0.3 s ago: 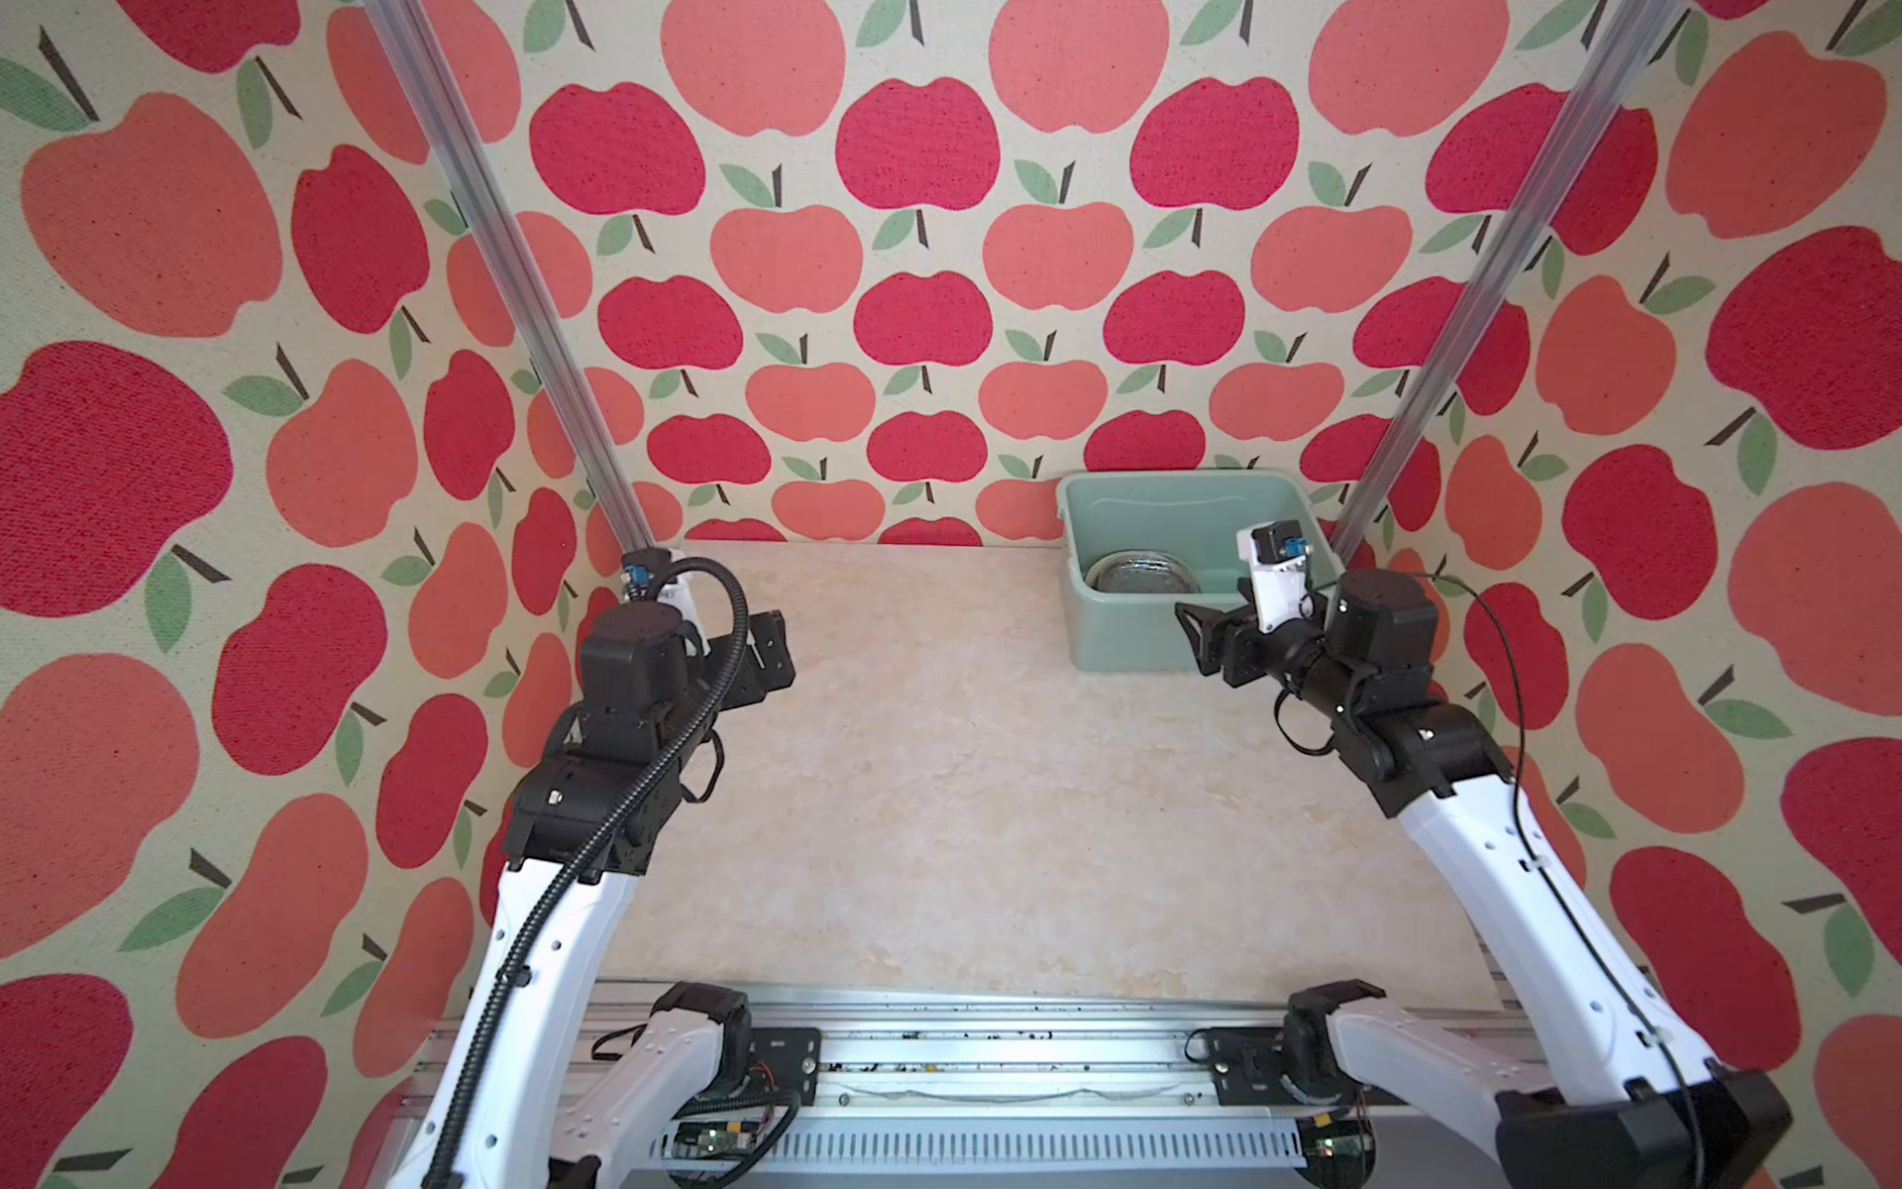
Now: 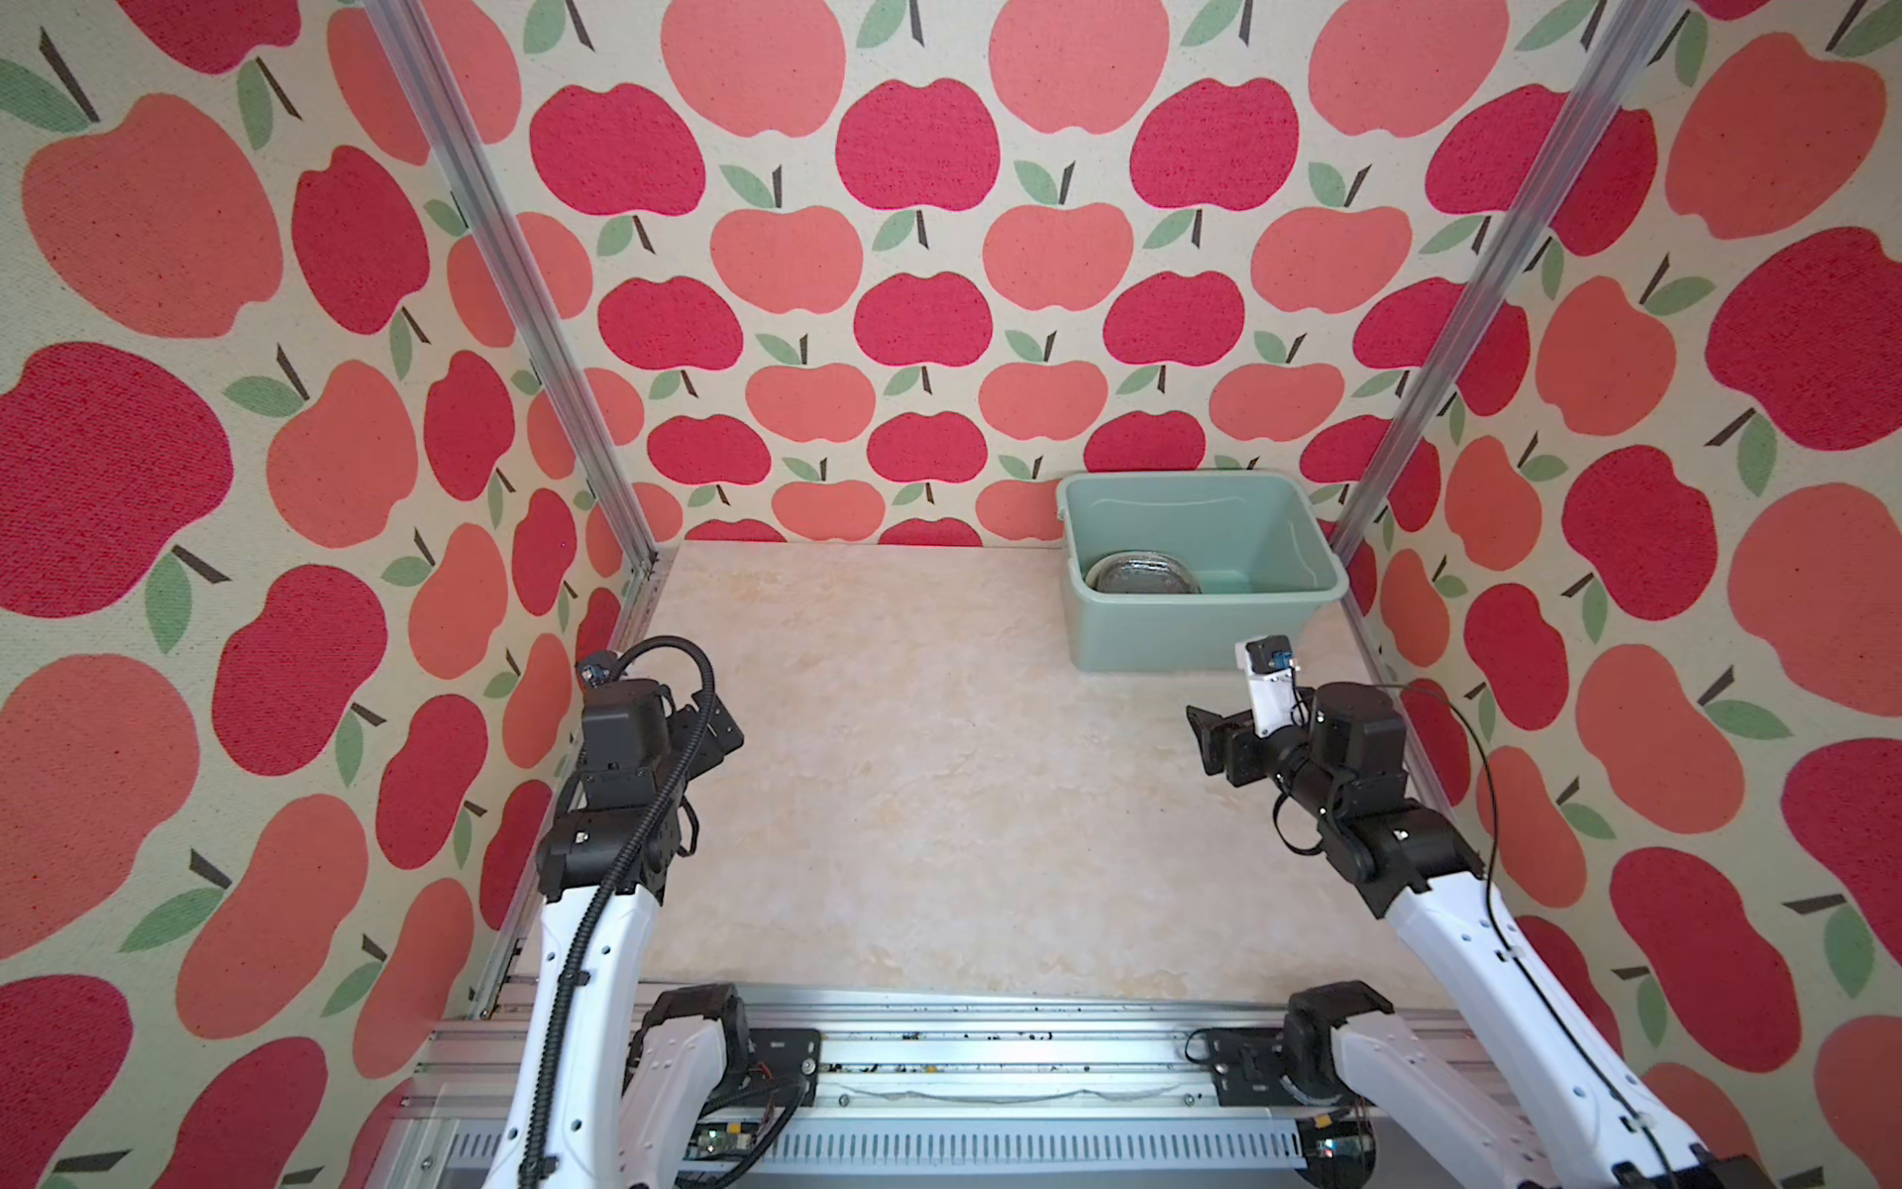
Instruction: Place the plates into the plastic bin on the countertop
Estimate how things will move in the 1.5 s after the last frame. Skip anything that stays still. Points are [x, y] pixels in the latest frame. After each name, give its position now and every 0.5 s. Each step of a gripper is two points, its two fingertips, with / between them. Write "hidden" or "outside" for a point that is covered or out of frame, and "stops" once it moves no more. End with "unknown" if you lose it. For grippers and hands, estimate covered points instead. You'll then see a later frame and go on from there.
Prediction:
left gripper: [737, 743]/[710, 696] [755, 767]/[734, 722] [779, 749]/[764, 707] [784, 744]/[769, 702]
right gripper: [1207, 770]/[1189, 707] [1218, 797]/[1221, 749] [1204, 767]/[1204, 716] [1208, 762]/[1211, 711]

